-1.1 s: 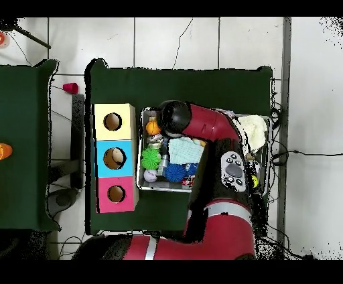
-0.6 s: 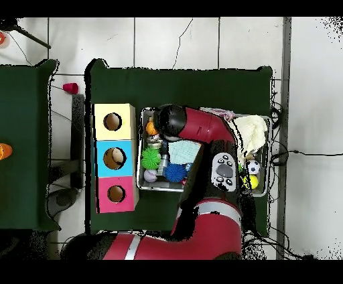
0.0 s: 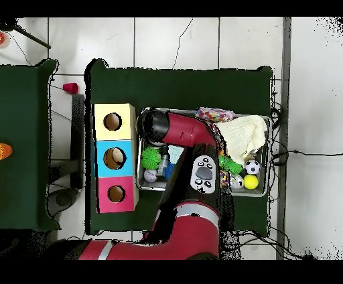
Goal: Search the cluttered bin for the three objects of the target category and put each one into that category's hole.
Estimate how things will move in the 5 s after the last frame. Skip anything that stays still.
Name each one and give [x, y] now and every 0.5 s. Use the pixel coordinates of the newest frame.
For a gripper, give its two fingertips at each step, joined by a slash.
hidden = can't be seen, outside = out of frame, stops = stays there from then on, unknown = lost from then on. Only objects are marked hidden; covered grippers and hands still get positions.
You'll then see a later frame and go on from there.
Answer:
gripper: [161, 125]/[171, 127] [166, 127]/[176, 129] [173, 131]/[182, 134] [179, 131]/[185, 133] [183, 131]/[183, 131] [181, 133]/[181, 134] [180, 132]/[180, 133] [172, 132]/[172, 132] [151, 144]/[151, 144] [141, 163]/[141, 163] [141, 175]/[141, 175]

